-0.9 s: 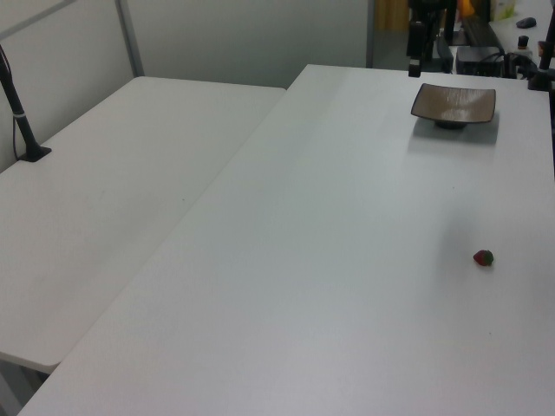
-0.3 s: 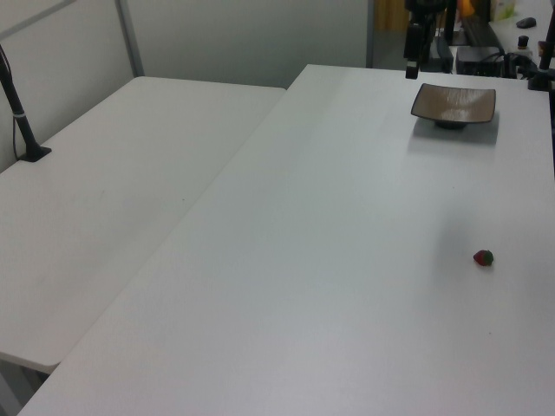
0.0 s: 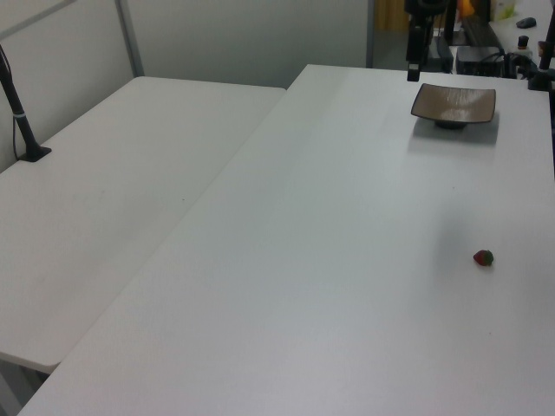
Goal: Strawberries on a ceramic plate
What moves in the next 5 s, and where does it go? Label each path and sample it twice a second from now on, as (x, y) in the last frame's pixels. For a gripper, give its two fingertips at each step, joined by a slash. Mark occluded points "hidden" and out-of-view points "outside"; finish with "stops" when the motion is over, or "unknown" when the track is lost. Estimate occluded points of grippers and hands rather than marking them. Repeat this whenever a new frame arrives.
red strawberry: (484, 257) (484, 257) (484, 257) (484, 257) (484, 257) (484, 257) (484, 257) (484, 257) (481, 256) (472, 244) (449, 181)
gripper: (421, 65)/(414, 81) (417, 78)/(424, 94) (426, 118)/(441, 135) (454, 157)/(474, 177) (471, 195)/(494, 216) (474, 215)/(496, 238) (476, 228)/(497, 252) (483, 244)/(500, 262) (483, 252)/(492, 262) (478, 246)/(485, 254) (454, 181)/(460, 188)

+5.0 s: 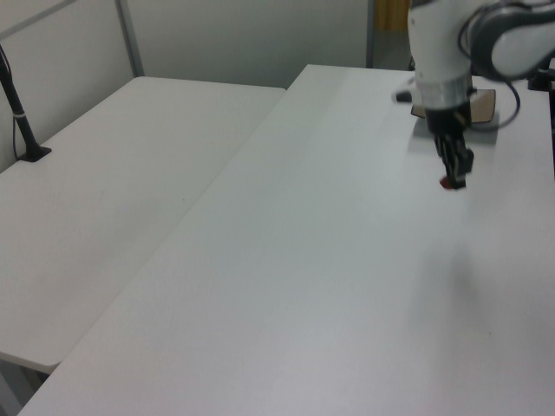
red strawberry: (449, 182) (435, 115) (441, 82) (444, 69) (444, 89) (451, 104) (455, 107) stops
gripper: (454, 182)/(460, 189) (440, 113)/(443, 119) (446, 83)/(449, 88) (447, 70)/(449, 74) (448, 91)/(450, 96) (455, 104)/(457, 109) (460, 106)/(461, 111) (460, 90)/(461, 105) (454, 47)/(453, 64) (453, 24)/(445, 37) (423, 49)/(415, 62)

